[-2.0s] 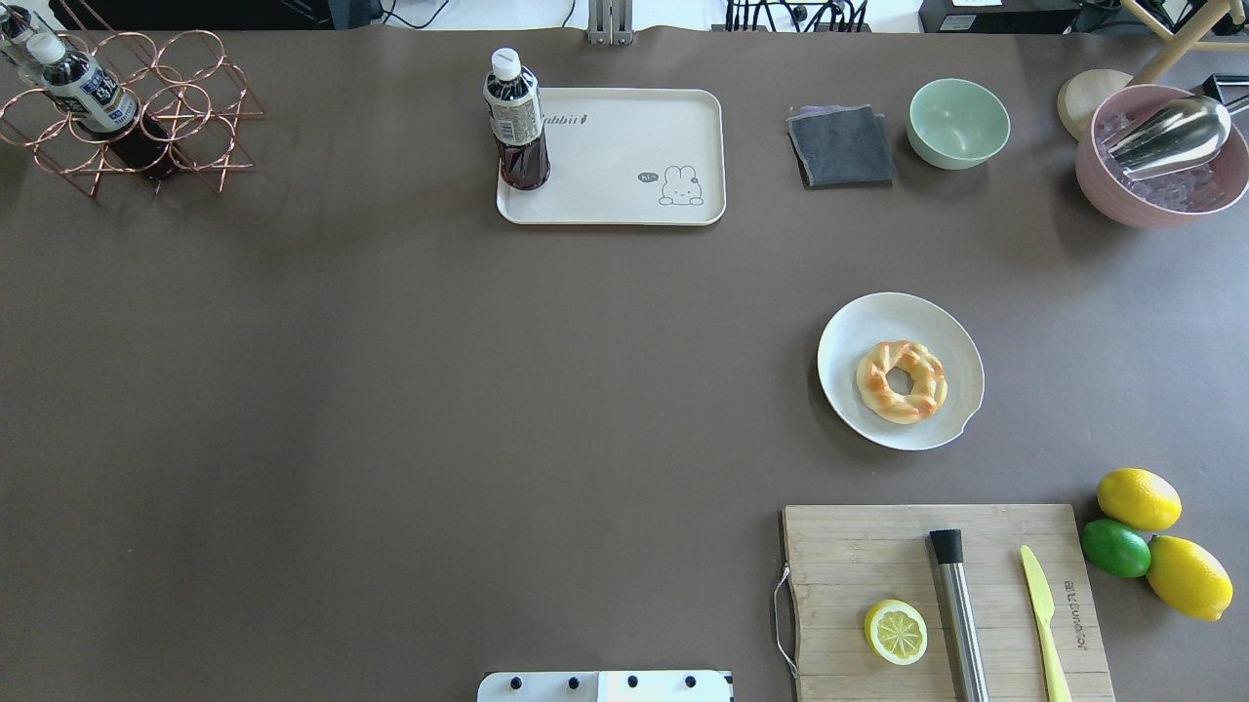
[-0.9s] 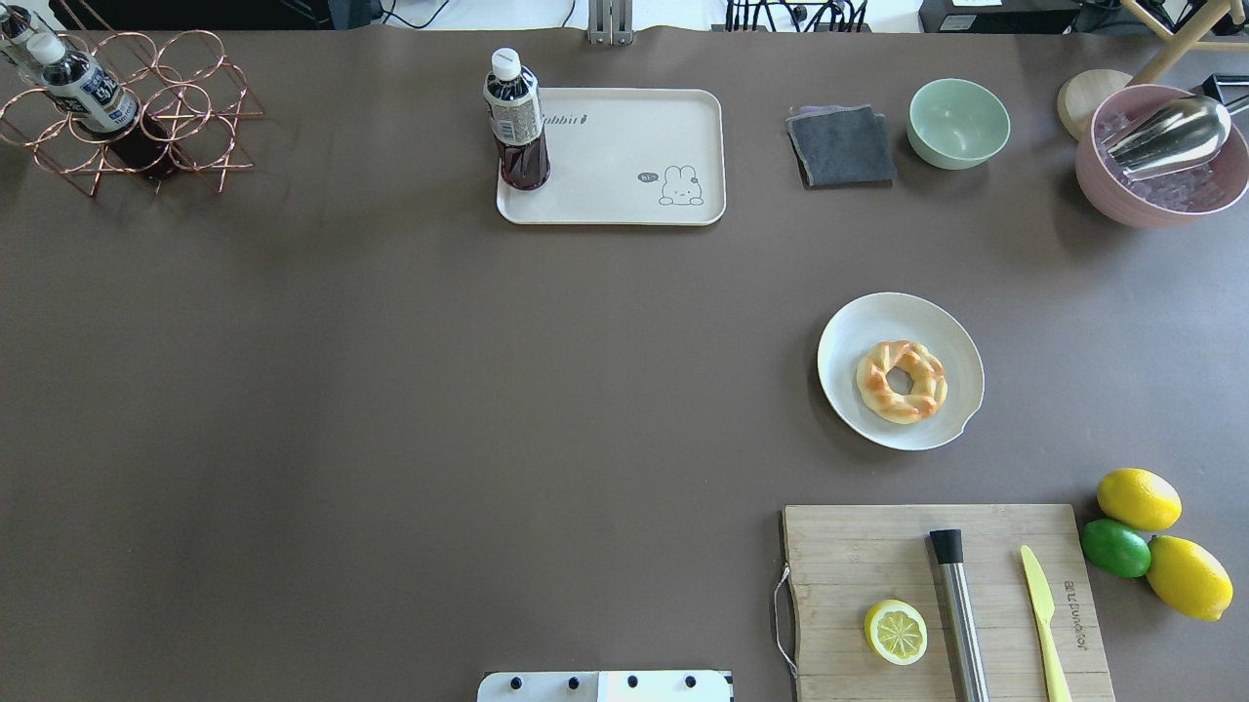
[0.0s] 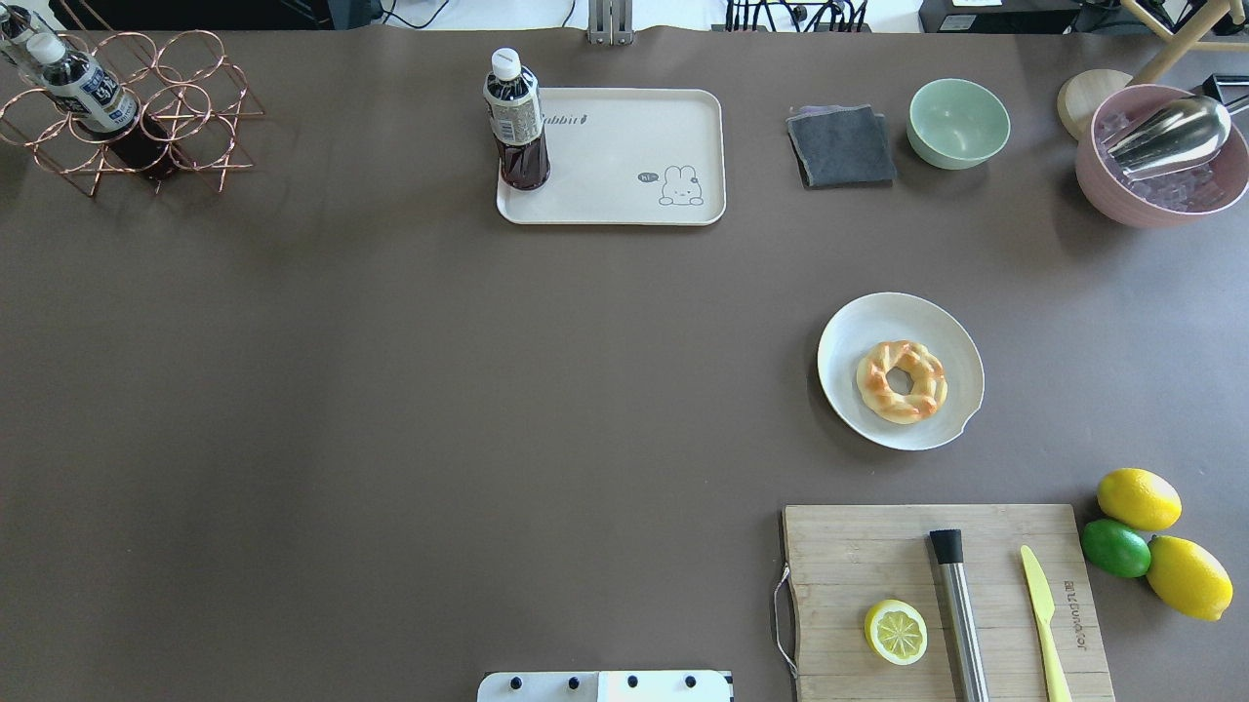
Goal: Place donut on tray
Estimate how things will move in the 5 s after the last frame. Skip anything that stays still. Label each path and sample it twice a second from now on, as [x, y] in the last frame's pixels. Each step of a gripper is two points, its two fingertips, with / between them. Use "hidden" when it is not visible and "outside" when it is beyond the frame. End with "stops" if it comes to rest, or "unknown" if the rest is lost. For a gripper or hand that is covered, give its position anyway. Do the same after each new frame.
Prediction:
robot gripper: outside outside outside outside outside outside outside [1168, 218]/[1224, 235] [1072, 235]/[1149, 253] [994, 270]/[1061, 291] [963, 307]/[1028, 324]

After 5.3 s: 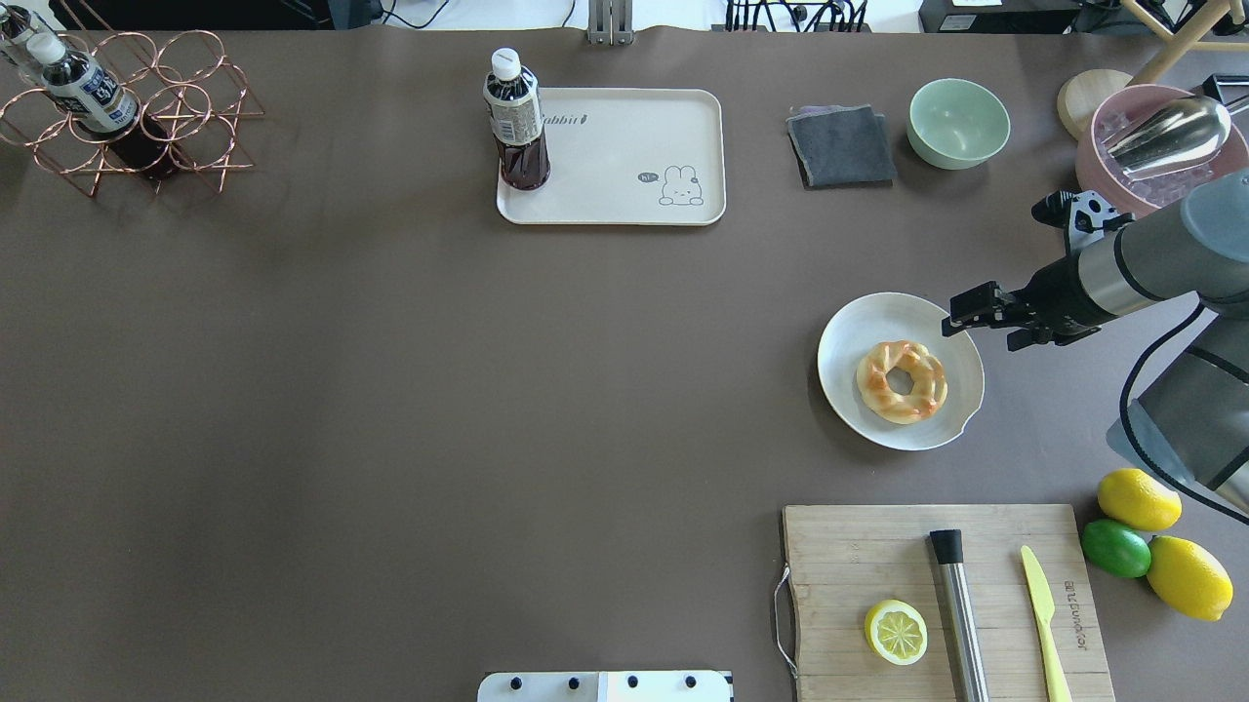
white plate: [900, 371] [903, 370] [909, 367] [920, 336] [918, 288] [870, 219] [799, 178] [727, 136] [672, 106] [652, 102] [652, 115]
golden twisted donut: [902, 382] [904, 381] [909, 379] [919, 349] [915, 303] [864, 232] [792, 190] [720, 147] [664, 116] [645, 111] [644, 124]
robot gripper: [944, 330]/[1009, 345] [953, 361]/[996, 370] [969, 363]/[981, 366] [988, 337]/[998, 340] [992, 300]/[1001, 304] [943, 246]/[953, 252] [867, 204]/[875, 209] [790, 162]/[798, 166] [729, 132]/[737, 136] [707, 131]/[715, 135] [706, 143]/[713, 147]

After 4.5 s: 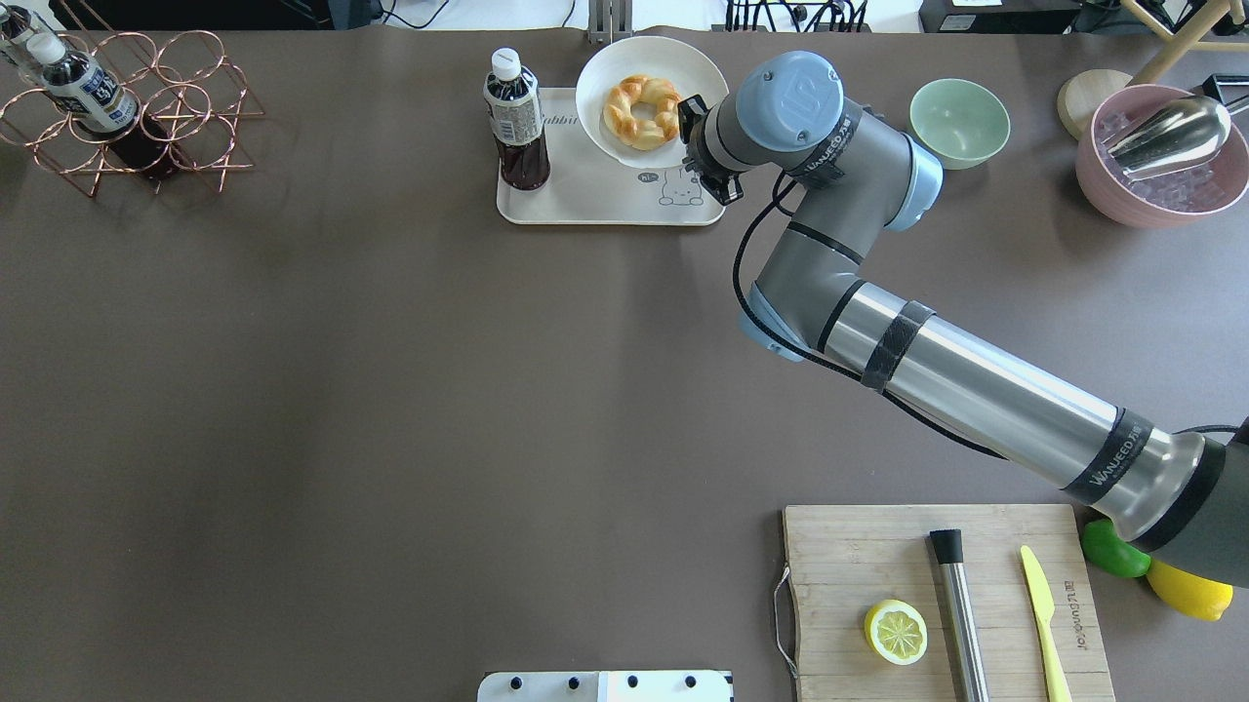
white plate: [652, 101] [652, 115] [652, 129] [650, 140] stops
golden twisted donut: [644, 111] [644, 125] [644, 139] [641, 148] stops
robot gripper: [706, 131]/[714, 135] [706, 143]/[713, 147] [705, 156]/[712, 160] [697, 163]/[714, 171] [689, 155]/[731, 178] [689, 132]/[741, 159] [766, 143]/[824, 170] [842, 166]/[904, 191] [935, 189]/[1004, 212] outside outside

